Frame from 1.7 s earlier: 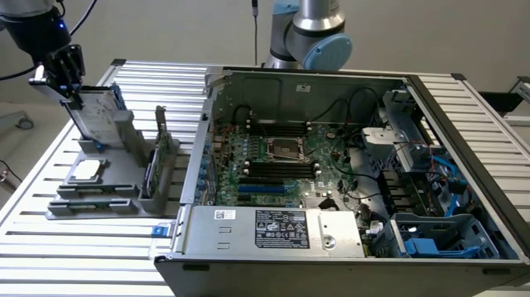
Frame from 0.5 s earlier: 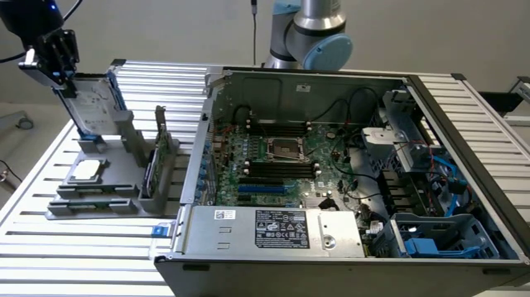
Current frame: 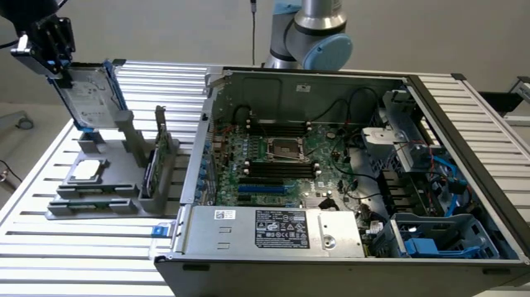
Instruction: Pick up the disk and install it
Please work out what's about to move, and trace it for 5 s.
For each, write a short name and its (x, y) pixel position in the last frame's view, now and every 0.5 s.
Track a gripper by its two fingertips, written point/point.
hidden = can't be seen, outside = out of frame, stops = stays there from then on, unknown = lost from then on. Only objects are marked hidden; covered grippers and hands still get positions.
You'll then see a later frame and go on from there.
hard disk in blue caddy: (90, 97) (89, 85) (93, 75) (99, 64) (109, 53) (119, 42) (128, 31) (139, 22) (151, 16) (164, 16) (177, 18)
gripper: (74, 83)/(69, 90) (71, 72)/(67, 79) (76, 60)/(71, 67) (84, 49)/(79, 56) (92, 37)/(87, 43) (100, 24)/(95, 30) (109, 10)/(105, 16) outside/(115, 5) outside outside outside/(156, 1)

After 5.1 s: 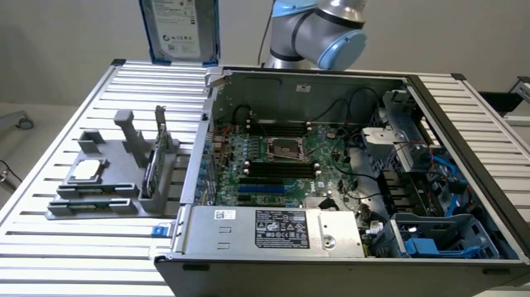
hard disk in blue caddy: (180, 18) (195, 21) (211, 23) (226, 25) (242, 27) (257, 29) (273, 31) (286, 34) (299, 37) (311, 40) (321, 44)
gripper: outside/(159, 1) outside/(174, 5) (192, 2)/(190, 8) (208, 4)/(207, 11) (224, 6)/(223, 13) (240, 9)/(240, 15) (256, 11)/(257, 18) (269, 14)/(270, 21) (281, 18)/(284, 25) (293, 22)/(296, 29) (301, 26)/(304, 34)

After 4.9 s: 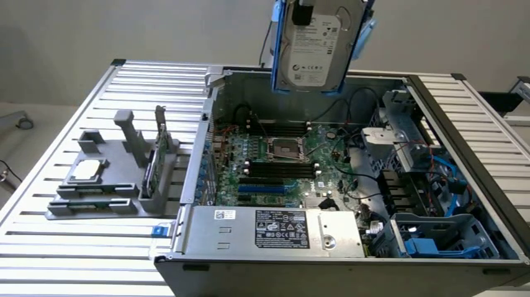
hard disk in blue caddy: (319, 43) (328, 46) (337, 50) (348, 54) (357, 58) (367, 64) (375, 68) (382, 73) (392, 81) (400, 88) (407, 96)
gripper: (299, 25)/(302, 33) (308, 29)/(312, 38) (317, 34)/(321, 42) (325, 39)/(330, 47) (334, 43)/(339, 52) (342, 48)/(347, 58) (349, 53)/(355, 63) (356, 59)/(362, 69) (363, 65)/(370, 76) (371, 72)/(378, 84) (377, 81)/(385, 93)

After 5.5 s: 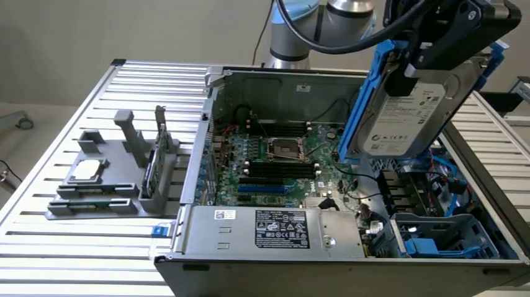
hard disk in blue caddy: (417, 106) (425, 118) (435, 130) (446, 144) (462, 154) (473, 163) (483, 174) (482, 180) (479, 185) (479, 189) (479, 191)
gripper: (385, 92)/(393, 105) (392, 102)/(401, 116) (400, 114)/(410, 129) (411, 127)/(421, 143) (431, 137)/(442, 154) (451, 146)/(463, 163) (462, 156)/(475, 174) (462, 162)/(474, 180) (458, 167)/(471, 185) (458, 171)/(470, 189) (458, 174)/(470, 192)

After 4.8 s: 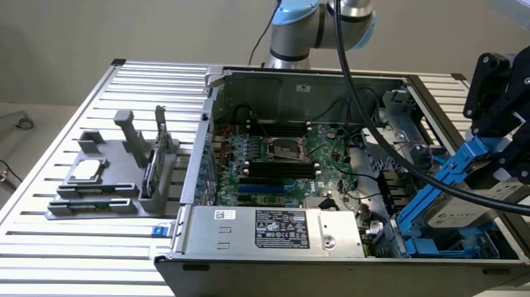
hard disk in blue caddy: (479, 191) (479, 193) (476, 197) (473, 200) (469, 204) (467, 206) (464, 207) (461, 207) (459, 208) (452, 214) (445, 221)
gripper: (457, 173)/(469, 191) (458, 175)/(470, 193) (456, 179)/(467, 196) (452, 183)/(463, 200) (448, 187)/(459, 204) (445, 189)/(455, 207) (442, 189)/(452, 207) (440, 189)/(449, 206) (437, 190)/(447, 207) (435, 189)/(445, 209) (431, 183)/(448, 216)

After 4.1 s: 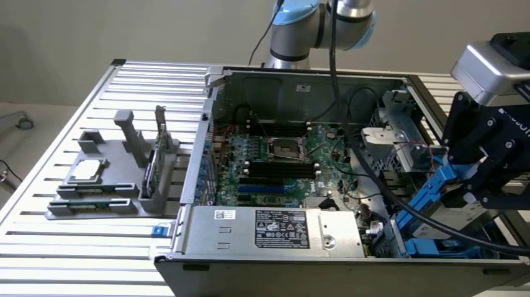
hard disk in blue caddy: (459, 208) (451, 215) (443, 222) (435, 229) (427, 236) stops
gripper: (437, 190)/(446, 207) (434, 187)/(446, 211) (430, 181)/(449, 218) (429, 181)/(448, 218) (429, 181)/(448, 218) (429, 181)/(448, 218) (429, 181)/(448, 218) (429, 181)/(448, 218) (430, 182)/(447, 217) (433, 190)/(443, 210) (434, 190)/(443, 210)

